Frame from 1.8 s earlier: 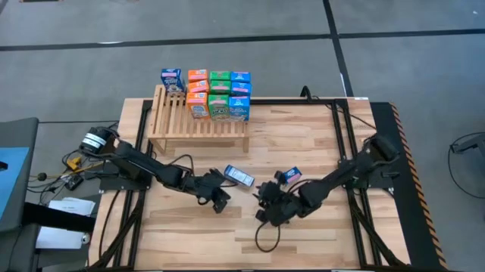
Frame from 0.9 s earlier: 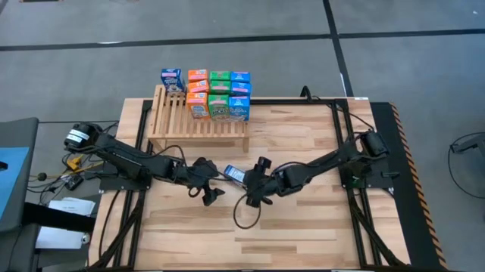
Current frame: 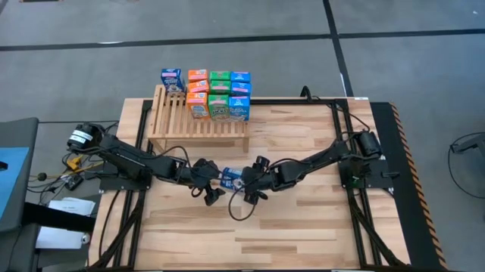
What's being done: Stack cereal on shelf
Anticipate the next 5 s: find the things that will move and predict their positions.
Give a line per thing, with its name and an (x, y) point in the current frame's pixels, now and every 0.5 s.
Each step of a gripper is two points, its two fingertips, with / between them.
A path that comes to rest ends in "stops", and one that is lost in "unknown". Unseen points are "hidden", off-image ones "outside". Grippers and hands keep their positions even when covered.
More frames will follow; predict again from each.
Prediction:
dark blue cereal box: (236, 181) (236, 187) (236, 188) (236, 187) (237, 187) (238, 187) (238, 188) (234, 194) (232, 202) (229, 201) (228, 204)
robot's left gripper: (220, 177)/(226, 193) (220, 174)/(227, 190) (220, 174)/(229, 189) (219, 179)/(228, 193) (220, 176)/(229, 191) (218, 166)/(228, 180) (223, 175)/(229, 184) (220, 187)/(223, 194) (216, 195)/(216, 195) (219, 196)/(219, 196) (222, 205)/(222, 205)
robot's right gripper: (242, 186)/(246, 174) (244, 195)/(246, 181) (243, 200)/(246, 185) (242, 198)/(246, 184) (241, 195)/(246, 182) (241, 195)/(246, 182) (242, 195)/(248, 182) (243, 195)/(248, 182) (241, 195)/(245, 182) stops

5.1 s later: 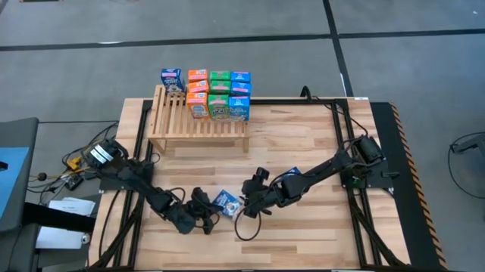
dark blue cereal box: (227, 205) (225, 206) (226, 206) (226, 205) (226, 204) (224, 200) (218, 193) (218, 193) (217, 188) stops
robot's left gripper: (221, 207)/(221, 207) (219, 208)/(219, 208) (219, 196)/(219, 196) (215, 193)/(215, 193) (217, 196)/(217, 196) (213, 191)/(213, 191) (204, 185)/(204, 185) (206, 188)/(206, 188) (206, 185)/(206, 185) (214, 192)/(214, 192) (218, 200)/(218, 200)
robot's right gripper: (239, 197)/(244, 184) (240, 198)/(244, 185) (240, 198)/(244, 185) (240, 198)/(244, 185) (240, 198)/(244, 184) (240, 200)/(244, 187) (234, 204)/(238, 190) (227, 197)/(231, 184) (227, 193)/(232, 177) stops

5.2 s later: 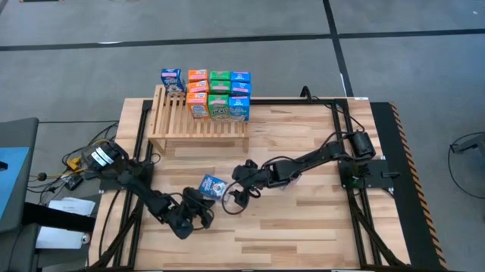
dark blue cereal box: (215, 188) (216, 190) (217, 193) (216, 193) (216, 195) (215, 197) (214, 197) (215, 199) (219, 203) stops
robot's left gripper: (216, 202)/(216, 202) (218, 193)/(218, 193) (217, 200)/(217, 200) (216, 197)/(216, 197) (217, 201)/(217, 201) (213, 201)/(213, 201) (212, 204)/(212, 204) (211, 202)/(211, 202) (212, 210)/(212, 210) stops
robot's right gripper: (229, 194)/(234, 179) (229, 196)/(234, 181) (229, 196)/(234, 181) (229, 196)/(234, 181) (229, 196)/(234, 181) (229, 196)/(234, 181) (229, 196)/(234, 181) (229, 196)/(234, 181) (229, 195)/(234, 179) (229, 204)/(233, 188) (233, 204)/(234, 198)

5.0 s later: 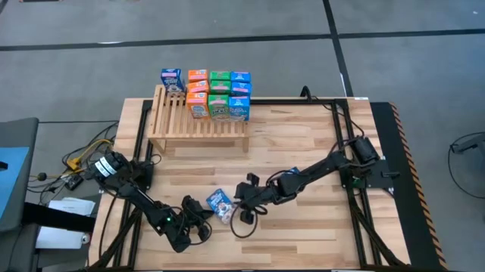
dark blue cereal box: (221, 206) (222, 206) (226, 208) (228, 209) (230, 207) (232, 204) (233, 201) stops
robot's left gripper: (214, 211)/(214, 211) (214, 211)/(214, 211) (215, 212)/(215, 212) (215, 212)/(215, 212) (215, 212)/(215, 212) (215, 212)/(215, 212) (222, 196)/(222, 196) (229, 203)/(229, 203) (225, 203)/(225, 203) stops
robot's right gripper: (233, 204)/(234, 198) (229, 202)/(229, 202) (230, 209)/(230, 209) (231, 208)/(231, 208) (240, 207)/(240, 207) (247, 205)/(247, 204) (246, 205)/(247, 204) (246, 206)/(246, 205) (245, 206)/(245, 205) (238, 202)/(238, 201) (238, 204)/(238, 203)

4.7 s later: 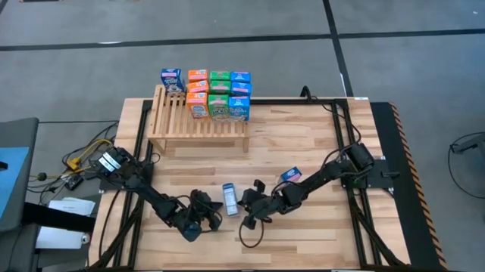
dark blue cereal box: (230, 199) (231, 199) (231, 199) (230, 200) (223, 201) (221, 201) (222, 201) (222, 201) (222, 202) (220, 202) (212, 197)
robot's left gripper: (224, 204)/(224, 204) (224, 203)/(224, 203) (217, 196)/(220, 206) (200, 182)/(202, 196) (190, 176)/(191, 191) (189, 175)/(190, 190) (188, 177)/(190, 191) (188, 177)/(190, 191) (188, 177)/(190, 191) (189, 177)/(191, 191) (190, 171)/(191, 187)
robot's right gripper: (237, 203)/(237, 202) (241, 207)/(242, 205) (249, 215)/(253, 201) (226, 207)/(237, 196) (214, 202)/(227, 193) (215, 202)/(228, 194) (216, 200)/(229, 192) (214, 200)/(227, 192) (213, 206)/(227, 199) (219, 206)/(230, 200) (213, 201)/(218, 198)

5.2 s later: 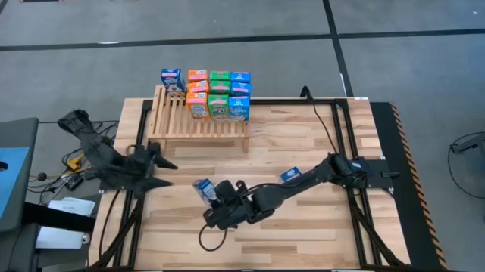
dark blue cereal box: (208, 195) (195, 193) (193, 195) (192, 199) (192, 193) (180, 148) (176, 104) (174, 87) (174, 87) (174, 89) (175, 94)
robot's left gripper: (180, 169)/(175, 185) (184, 175)/(180, 191) (191, 184)/(184, 201) (191, 189)/(186, 201) (188, 189)/(185, 196) (174, 144)/(174, 151) (168, 97)/(170, 104) (169, 76)/(172, 82) (167, 78)/(169, 84) (169, 88)/(170, 94) (176, 93)/(176, 99)
robot's right gripper: (209, 198)/(215, 194) (195, 197)/(200, 192) (195, 202)/(199, 196) (194, 204)/(198, 198) (193, 211)/(199, 198) (227, 199)/(233, 184) (252, 206)/(255, 189) (272, 199)/(274, 182) (269, 184)/(273, 169) (268, 179)/(271, 164) (268, 178)/(271, 163)

